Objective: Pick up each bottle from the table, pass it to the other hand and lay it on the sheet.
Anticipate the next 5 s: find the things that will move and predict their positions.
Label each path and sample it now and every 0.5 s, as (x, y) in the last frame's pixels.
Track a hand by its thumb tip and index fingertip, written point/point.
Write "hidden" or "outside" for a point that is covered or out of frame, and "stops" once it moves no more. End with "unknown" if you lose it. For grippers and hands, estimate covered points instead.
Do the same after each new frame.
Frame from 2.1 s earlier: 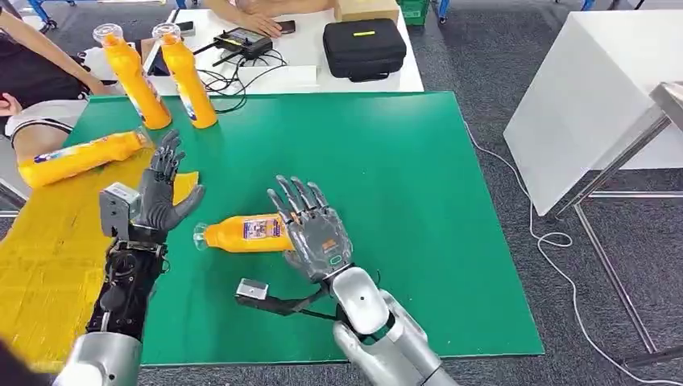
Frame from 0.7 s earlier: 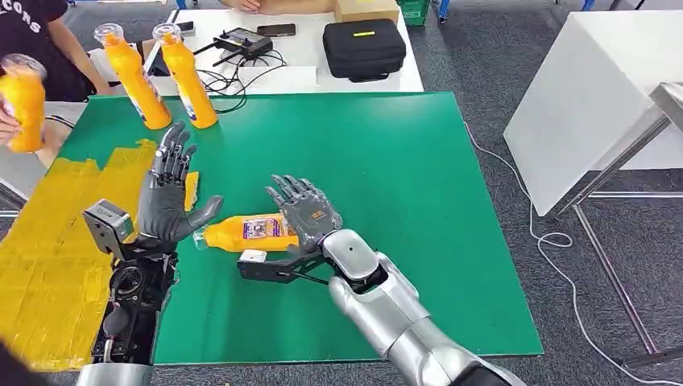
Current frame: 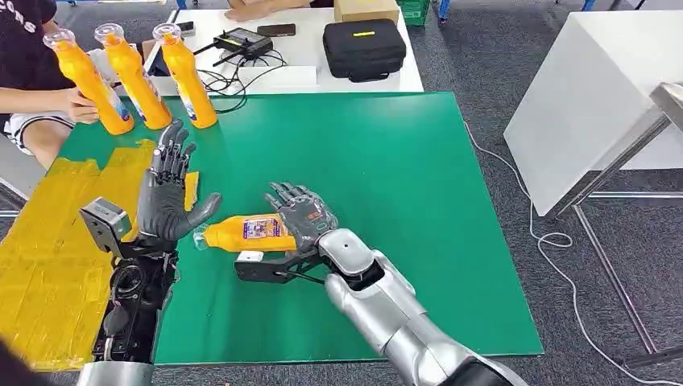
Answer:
orange juice bottle: (254, 234) (254, 234) (254, 234) (255, 233) (256, 231) (253, 234) (245, 244) (237, 253) (232, 258) stops
left robot hand: (218, 195)/(179, 121) (223, 193)/(186, 121) (226, 192)/(189, 121) (231, 193)/(195, 121) (237, 193)/(203, 121) (239, 195)/(205, 123) (235, 196)/(200, 128) (231, 197)/(195, 133) (227, 198)/(191, 135) (234, 195)/(199, 125) (243, 191)/(211, 111)
right robot hand: (280, 245)/(266, 196) (286, 245)/(277, 202) (288, 245)/(280, 204) (290, 247)/(282, 209) (292, 250)/(285, 216) (290, 253)/(281, 217) (281, 255)/(269, 209) (272, 258)/(256, 200) (261, 253)/(244, 187) (257, 243)/(245, 179) (256, 236)/(250, 176)
left hand of person in black shirt: (90, 100)/(98, 110) (46, 89)/(48, 100) (37, 89)/(40, 101) (34, 91)/(41, 101) stops
right hand of person in black shirt: (107, 85)/(115, 94) (107, 85)/(115, 94) outside outside outside outside outside outside (149, 49)/(160, 43) outside outside
left hand of person in light shirt: (237, 11)/(226, 16) outside (254, 2)/(252, 7) outside outside outside outside outside outside outside outside
right hand of person in light shirt: (241, 5)/(228, 12) (225, 12)/(211, 18) (237, 6)/(225, 11) outside outside outside outside outside (273, 12)/(277, 19) (273, 13)/(278, 21) (275, 16)/(281, 24)

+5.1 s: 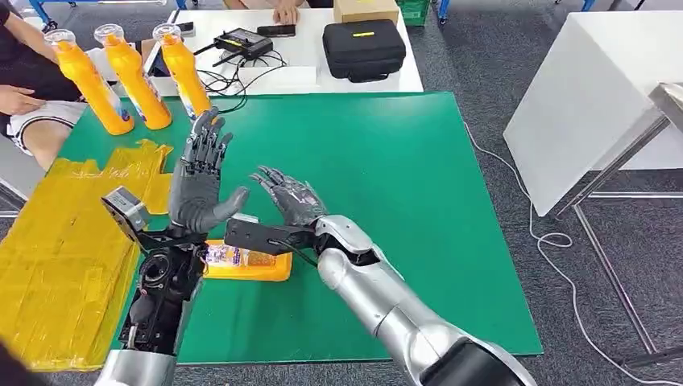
orange juice bottle: (233, 261) (232, 260) (231, 259) (235, 258) (241, 255) (248, 252) (253, 249) (260, 246) (264, 248) (268, 251) (276, 254)
black smartphone: (276, 30) (276, 33) (277, 31) (294, 27) (297, 27) (291, 30) (286, 34) (284, 34) (282, 28) (280, 23) (275, 19)
left robot hand: (245, 190)/(213, 109) (246, 194)/(212, 107) (239, 197)/(205, 108) (229, 206)/(188, 106) (225, 210)/(180, 105) (226, 211)/(181, 105) (228, 211)/(185, 105) (227, 211)/(184, 106) (211, 219)/(164, 122) (195, 228)/(143, 139) (190, 233)/(136, 147)
right robot hand: (256, 235)/(251, 176) (251, 254)/(243, 209) (243, 275)/(217, 234) (243, 281)/(224, 250) (251, 281)/(237, 251) (257, 278)/(246, 248) (263, 276)/(252, 245) (268, 273)/(258, 241) (272, 277)/(263, 247) (282, 282)/(273, 248) (312, 285)/(304, 222)
left hand of person in light shirt: outside outside outside outside outside outside (271, 20)/(269, 31) (273, 18)/(270, 33) (274, 17)/(276, 35) stops
right hand of person in light shirt: (275, 16)/(282, 25) (268, 15)/(276, 18) (261, 13)/(274, 23) (288, 15)/(299, 25) (289, 20)/(298, 29) (287, 22)/(297, 31) (289, 24)/(298, 34) (287, 18)/(295, 37) (285, 15)/(289, 36) (285, 16)/(283, 35) (284, 15)/(277, 30)

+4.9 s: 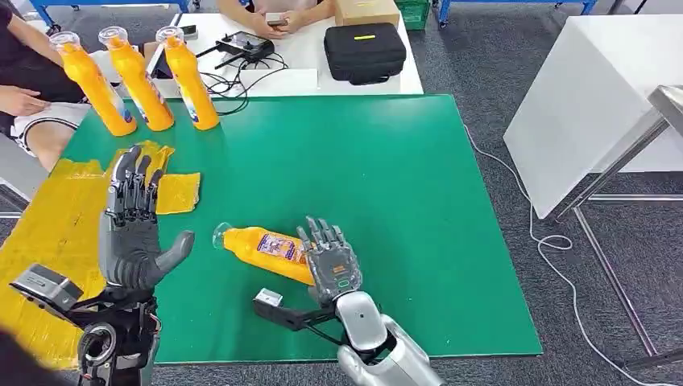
orange juice bottle: (275, 254) (280, 257) (280, 259) (280, 259) (279, 258) (279, 255) (280, 253) (289, 252) (292, 255) (292, 257) (308, 224)
left robot hand: (190, 234)/(137, 147) (189, 232)/(134, 147) (220, 214)/(174, 127) (224, 210)/(179, 119) (226, 207)/(181, 118) (231, 202)/(188, 116) (234, 201)/(192, 113) (237, 197)/(195, 110) (241, 196)/(198, 109) (244, 196)/(202, 110) (246, 202)/(203, 118)
right robot hand: (309, 290)/(299, 228) (323, 265)/(324, 199) (301, 236)/(304, 172) (302, 244)/(301, 189) (286, 254)/(273, 198) (275, 264)/(260, 219) (283, 271)/(272, 234) (295, 273)/(287, 234) (301, 274)/(295, 235) (304, 275)/(299, 239) (317, 247)/(320, 211)
left hand of person in light shirt: (268, 16)/(280, 33) (268, 15)/(279, 32) (266, 15)/(279, 32) (265, 14)/(277, 32) (265, 13)/(276, 32) (258, 7)/(260, 19) (261, 4)/(259, 14) (266, 10)/(273, 25) (268, 12)/(279, 27) stops

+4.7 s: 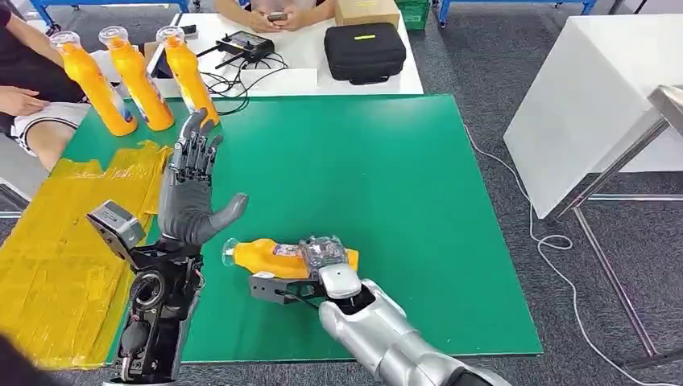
orange juice bottle: (292, 258) (318, 201) (336, 156) (316, 164) (285, 177) (237, 197) (217, 209) (212, 208) (203, 199) (162, 176) (120, 189)
left robot hand: (245, 196)/(204, 110) (246, 206)/(203, 123) (249, 214)/(207, 134) (264, 219)/(228, 138) (278, 222)/(241, 144) (266, 223)/(229, 143) (250, 230)/(231, 162) (241, 222)/(217, 164) (228, 209)/(193, 155) (194, 194)/(153, 141) (163, 206)/(145, 159)
right robot hand: (305, 275)/(301, 241) (324, 228)/(333, 192) (336, 192)/(355, 153) (317, 204)/(338, 158) (291, 218)/(310, 167) (259, 237)/(267, 182) (244, 251)/(241, 189) (260, 253)/(275, 183) (299, 246)/(342, 174) (381, 223)/(457, 158) (393, 224)/(477, 150)
left hand of person in black shirt: (38, 92)/(49, 102) (39, 90)/(48, 100) (41, 80)/(48, 88) (47, 37)/(56, 41) (51, 2)/(62, 2) (70, 67)/(79, 80) (62, 79)/(65, 89) (50, 85)/(53, 95) (41, 89)/(44, 99) (40, 92)/(45, 102) (35, 102)/(40, 114)
left hand of person in light shirt: (268, 13)/(279, 28) (268, 12)/(279, 27) (268, 11)/(279, 27) (269, 10)/(279, 27) (270, 9)/(280, 27) (270, 9)/(280, 27) (268, 10)/(279, 27) (268, 10)/(279, 27) (268, 10)/(279, 27) (267, 9)/(277, 25) (260, 7)/(263, 20)

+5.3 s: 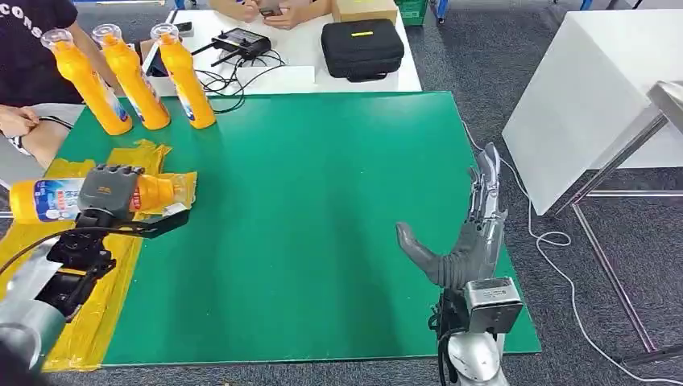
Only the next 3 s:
orange juice bottle: (94, 197) (62, 219) (80, 225) (105, 222) (121, 222) (130, 226) (137, 228)
left robot hand: (144, 213)/(140, 170) (98, 222)/(90, 189) (119, 223)/(108, 195) (136, 220)/(128, 191) (153, 218)/(146, 189) (169, 215)/(157, 171) (181, 213)/(165, 158)
right robot hand: (400, 225)/(490, 145) (397, 226)/(486, 143) (379, 223)/(462, 135) (371, 225)/(449, 137) (369, 225)/(447, 139) (374, 223)/(456, 142) (378, 222)/(463, 145)
left hand of person in black shirt: (32, 109)/(37, 121) (38, 110)/(43, 122) (37, 110)/(42, 122) (37, 110)/(42, 122) (42, 116)/(44, 128) (66, 148)/(59, 162) (85, 174)/(70, 189)
left hand of person in light shirt: (256, 5)/(255, 16) (268, 10)/(269, 23) (269, 11)/(274, 26) stops

